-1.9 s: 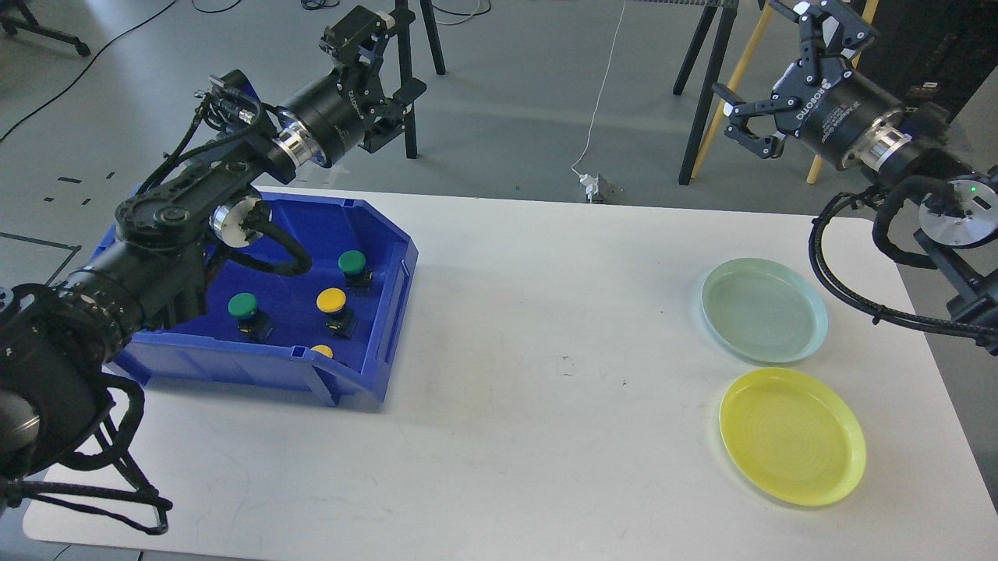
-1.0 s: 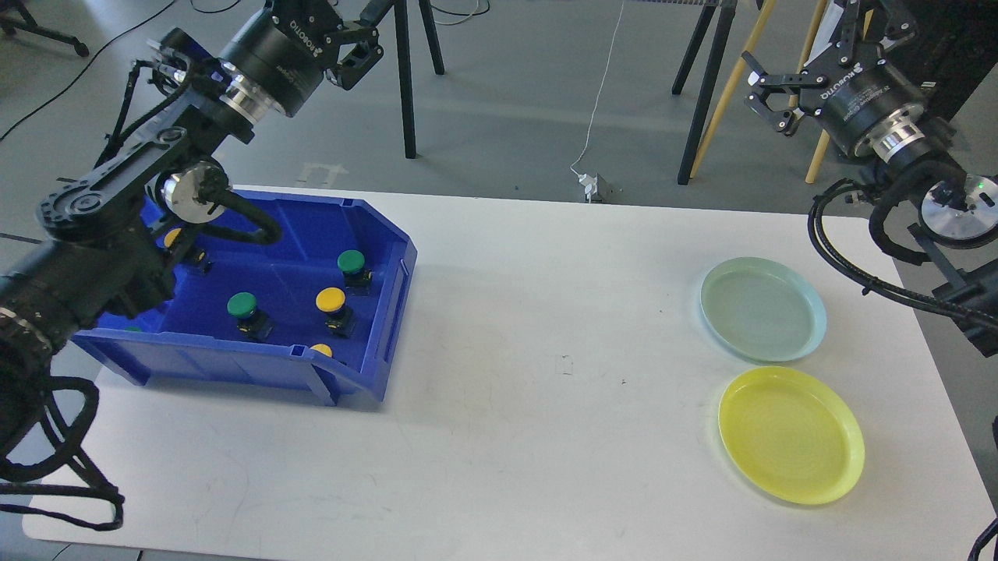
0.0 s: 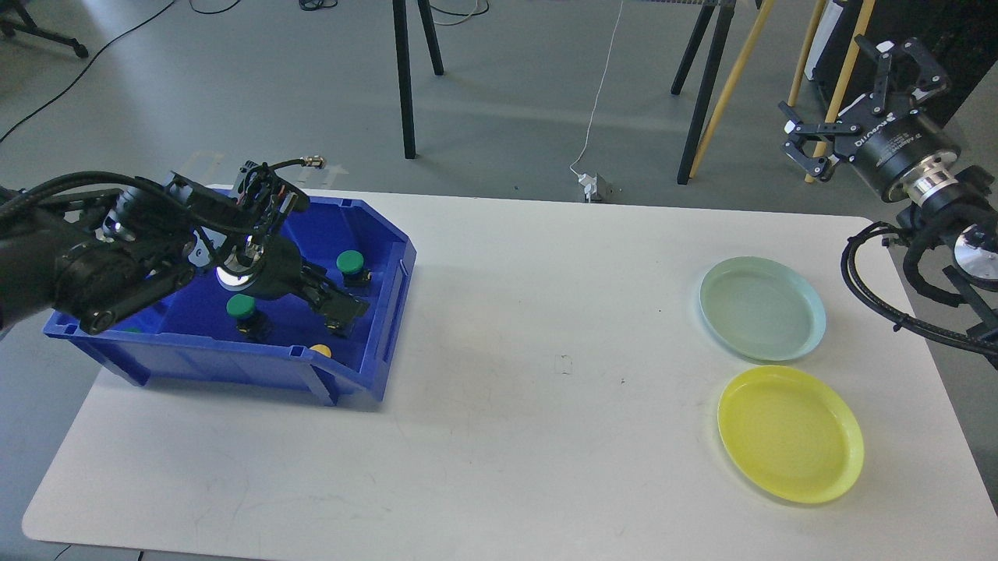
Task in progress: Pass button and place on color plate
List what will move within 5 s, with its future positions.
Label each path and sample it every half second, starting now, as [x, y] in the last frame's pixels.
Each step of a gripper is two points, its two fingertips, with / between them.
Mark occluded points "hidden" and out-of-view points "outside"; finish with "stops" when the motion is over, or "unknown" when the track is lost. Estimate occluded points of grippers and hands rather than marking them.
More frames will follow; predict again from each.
yellow push button: [335, 312] [336, 311] [337, 310] [329, 273] [449, 100] [572, 103] [597, 111] [588, 112] [586, 107] [709, 190] [770, 376]
robot's left gripper: [346, 316]/[303, 288] [336, 328]/[295, 304] [332, 321]/[307, 308] [316, 302]/[309, 298] [385, 80]/[380, 85] [563, 112]/[559, 121] [564, 110]/[559, 119] [557, 110]/[553, 119] [552, 93]/[537, 136] [517, 73]/[510, 132] [370, 28]/[344, 65]
robot's right gripper: [830, 35]/[762, 96] [832, 36]/[764, 97] [832, 41]/[765, 102] [836, 47]/[768, 107] [848, 45]/[782, 109] [717, 92]/[679, 167] [623, 72]/[587, 148] [573, 100]/[572, 103] [572, 102]/[572, 102] [699, 146]/[699, 146] [776, 394]/[767, 398]

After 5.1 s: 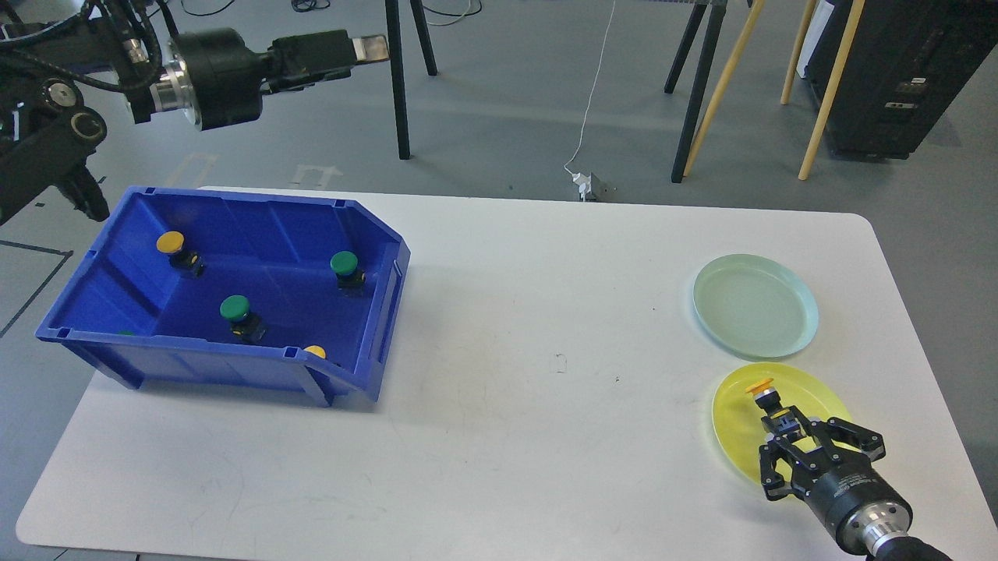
yellow push button: [775, 410] [759, 429] stops
green push button: [242, 318] [242, 318] [242, 318] [246, 315] [252, 310] [305, 208] [553, 92] [607, 126] [618, 121] [631, 113] [699, 157]
robot's left gripper: [362, 63]/[325, 82] [273, 245]/[225, 207] [240, 315]/[194, 280] [242, 337]/[196, 310] [224, 331]/[223, 330] [277, 222]/[276, 222] [510, 99]/[509, 100] [574, 141]/[573, 142] [568, 135]/[567, 136] [574, 120]/[556, 144] [562, 96]/[540, 142]
robot's right gripper: [781, 400]/[752, 412] [836, 346]/[761, 370] [935, 189]/[843, 220] [950, 163]/[856, 200] [944, 179]/[852, 213] [931, 163]/[843, 207] [750, 69]/[710, 146] [609, 84]/[589, 157] [580, 109]/[580, 110] [595, 101]/[595, 101] [721, 168]/[721, 168]

